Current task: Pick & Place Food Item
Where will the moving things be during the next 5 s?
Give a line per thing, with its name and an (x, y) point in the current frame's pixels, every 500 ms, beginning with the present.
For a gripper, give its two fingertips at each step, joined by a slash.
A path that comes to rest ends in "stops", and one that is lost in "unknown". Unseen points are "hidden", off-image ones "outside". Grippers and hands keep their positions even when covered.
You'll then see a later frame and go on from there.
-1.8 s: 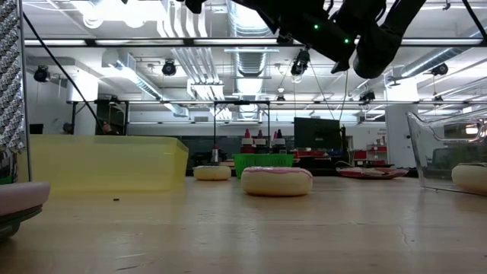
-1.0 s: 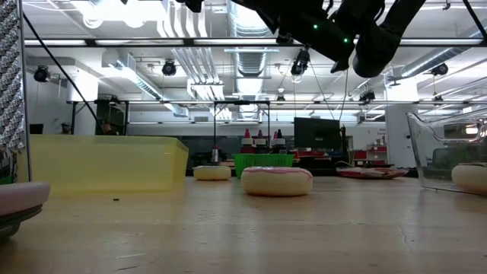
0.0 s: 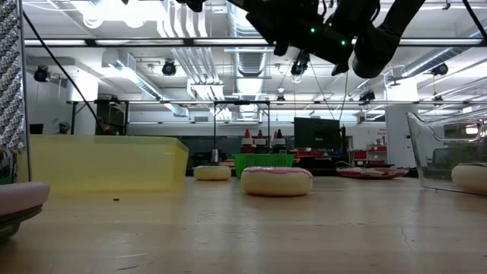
dark bottle with white label: hidden (236, 8) (243, 52) (247, 91) (244, 109) (241, 124) (241, 134) (241, 141) (242, 146) (244, 149) (245, 153)
robot's left gripper: outside outside (241, 46)/(241, 45) (245, 79)/(248, 79) (236, 99)/(239, 99) (240, 110)/(243, 109) (238, 120)/(242, 120) (240, 123)/(244, 123) (239, 130)/(243, 130) (240, 136)/(243, 135) (242, 146)/(245, 146)
robot's right gripper: (244, 3)/(246, 15) (243, 41)/(247, 51) (282, 62)/(284, 71) (321, 46)/(318, 56) (324, 34)/(319, 45) stops

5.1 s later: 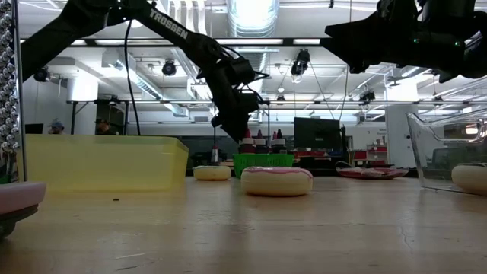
robot's left gripper: (242, 146)/(246, 146) (243, 145)/(246, 145) (243, 146)/(249, 145) (247, 138)/(254, 138) (250, 126)/(257, 126) (269, 65)/(273, 64) outside (185, 19)/(183, 15) (170, 49)/(168, 46) (167, 59)/(165, 57) (167, 58)/(165, 55)
robot's right gripper: (323, 33)/(318, 43) (323, 33)/(318, 43) (323, 33)/(318, 43) (323, 34)/(318, 45) (323, 35)/(318, 45) (322, 42)/(317, 51) (314, 46)/(309, 54) (293, 53)/(290, 60) (259, 87)/(257, 93) (270, 101)/(266, 109) (280, 123)/(274, 130)

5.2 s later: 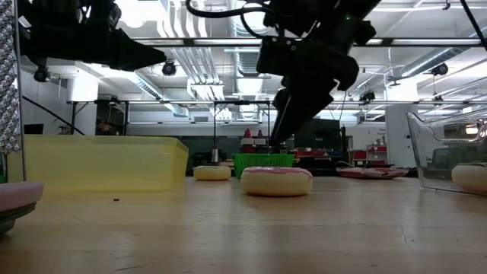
pink frosted donut: (276, 181) (276, 181) (276, 181) (277, 181) (278, 180) (292, 149) (322, 105) (389, 89) (445, 102) (475, 137) (479, 147)
robot's right gripper: (281, 140)/(274, 145) (280, 161)/(272, 165) (277, 165)/(270, 168) (278, 175)/(272, 174) (277, 175)/(276, 175) (267, 145)/(267, 145) (308, 99)/(308, 99) (388, 86)/(387, 86) (437, 86)/(437, 86) (480, 130)/(479, 130) (485, 138)/(479, 135)

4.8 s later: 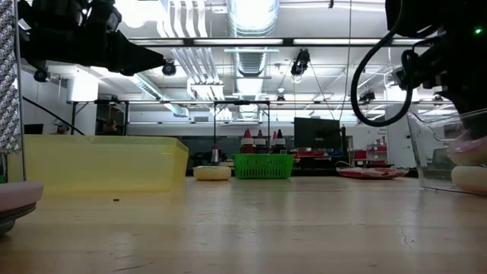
robot's left gripper: (166, 62)/(163, 59) (166, 62)/(163, 59) (166, 63)/(163, 59) (166, 63)/(163, 59) (166, 63)/(163, 60) (166, 63)/(163, 60) (166, 66)/(163, 63) (166, 65)/(163, 62) (166, 64)/(163, 61) (165, 62)/(162, 59) (178, 73)/(176, 69)
robot's right gripper: (485, 139)/(482, 138) (485, 135)/(471, 130) (453, 114)/(443, 107) (311, 73)/(307, 68) (270, 91)/(267, 90) (251, 113)/(249, 111) (230, 134)/(225, 133) (216, 145)/(211, 145) (218, 147)/(212, 150) (230, 122)/(224, 130) (223, 75)/(214, 84)

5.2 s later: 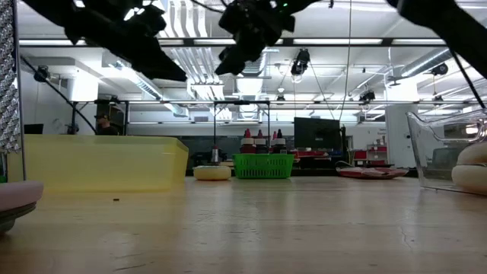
green frosted donut: (212, 173) (212, 173) (212, 173) (212, 173) (212, 173) (212, 173) (212, 173) (234, 148) (280, 113) (326, 75) (389, 63)
robot's left gripper: (186, 80)/(184, 76) (210, 94)/(206, 89) (226, 126)/(224, 121) (218, 156)/(218, 157) (210, 166)/(210, 169) (212, 175)/(211, 178) (214, 177)/(214, 177) (233, 152)/(233, 152) (285, 112)/(285, 112) (324, 79)/(324, 79) (393, 62)/(393, 62)
robot's right gripper: (223, 64)/(217, 71) (271, 45)/(270, 46) (323, 38)/(319, 40) (336, 34)/(329, 36) (336, 35)/(329, 36) (336, 35)/(329, 36) (335, 34)/(328, 35) (333, 30)/(327, 32) (319, 13)/(319, 14) (320, 17)/(327, 15) (334, 32)/(345, 27)

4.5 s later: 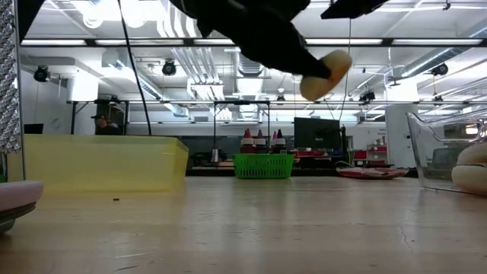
green frosted donut: (326, 75) (389, 63) (453, 51) (480, 50) (482, 56) (485, 62) (485, 79) (483, 95) (485, 125) hidden hidden
robot's left gripper: (324, 79)/(324, 79) (393, 62)/(393, 62) (481, 32)/(481, 32) outside outside outside outside outside (483, 91)/outside (472, 65)/(473, 65) (372, 37)/(368, 36)
robot's right gripper: (320, 17)/(327, 15) (334, 32)/(345, 27) (334, 32)/(345, 27) (334, 32)/(345, 27) (334, 32)/(345, 27) (334, 32)/(345, 27) (334, 32)/(345, 27) (334, 32)/(345, 27) (334, 32)/(345, 27) (334, 34)/(344, 28) (331, 41)/(340, 36)

